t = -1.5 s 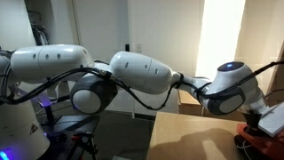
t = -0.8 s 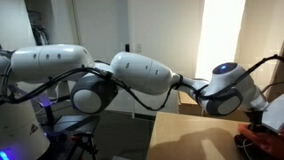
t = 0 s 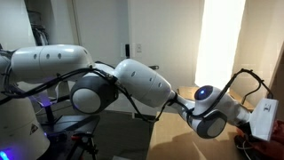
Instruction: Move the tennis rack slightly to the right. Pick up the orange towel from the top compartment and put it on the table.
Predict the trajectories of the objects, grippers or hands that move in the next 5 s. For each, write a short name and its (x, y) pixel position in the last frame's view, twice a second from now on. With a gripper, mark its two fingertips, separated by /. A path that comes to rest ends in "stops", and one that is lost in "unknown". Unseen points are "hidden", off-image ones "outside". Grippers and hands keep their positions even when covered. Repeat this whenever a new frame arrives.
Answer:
orange towel: (265, 139) (260, 131) (254, 123) (250, 117) (248, 117) (247, 117) (246, 117) (246, 117) (247, 117) (254, 120) (255, 121)
gripper: (267, 135)/(267, 136) (262, 136)/(262, 137) (226, 119)/(226, 120) (217, 131)/(217, 131) (218, 134)/(218, 134) (224, 137)/(225, 138) (224, 137)/(225, 138) (225, 138)/(225, 138) (225, 137)/(225, 138) (228, 129)/(228, 130) (233, 117)/(234, 117)

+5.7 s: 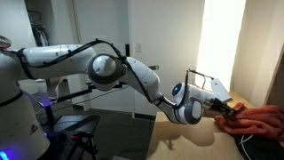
orange towel: (255, 122) (255, 116) (255, 112) (254, 112) (253, 115) (252, 121) (247, 119) (243, 117) stops
gripper: (234, 111)/(235, 112) (238, 95)/(238, 95) (239, 81)/(239, 81) (238, 81)/(239, 82) (233, 91)/(234, 91) (222, 112)/(222, 113) (216, 116)/(216, 116) (212, 116)/(213, 116) (211, 117)/(212, 117) (211, 117)/(212, 117) (210, 114)/(211, 114)

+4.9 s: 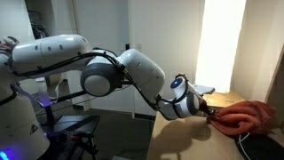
orange towel: (242, 117) (237, 115) (235, 114) (231, 110) (229, 108) (229, 108) (228, 107) (224, 104) (211, 97) (198, 89) (212, 85)
gripper: (211, 114)/(211, 115) (206, 108)/(206, 109) (204, 101)/(205, 101) (202, 91)/(203, 91) (203, 88)/(203, 88) (204, 88)/(204, 88) (204, 88)/(205, 88) (202, 77)/(203, 77) (199, 56)/(200, 55) (200, 55)/(201, 54) (217, 51)/(218, 51)

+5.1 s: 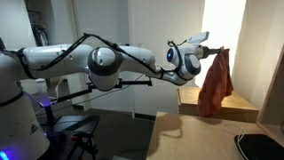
orange towel: (215, 85) (222, 81) (217, 76) (244, 80) (244, 78) (256, 85) (258, 92) (252, 103) (236, 120) (227, 129) (227, 129)
gripper: (220, 51)/(220, 51) (216, 49)/(217, 49) (225, 45)/(225, 45) (241, 45)/(241, 45) (252, 37)/(252, 37) (245, 41)/(246, 41) (254, 38)/(255, 38) (242, 60)/(243, 61) (218, 87)/(218, 88) (210, 101)/(210, 101) (210, 101)/(210, 101)

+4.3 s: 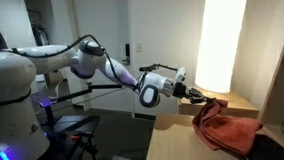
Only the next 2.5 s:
gripper: (212, 99)/(212, 100) (210, 101)/(210, 101) (210, 101)/(210, 101) (210, 101)/(210, 101) (209, 100)/(210, 103) (207, 97)/(209, 105)

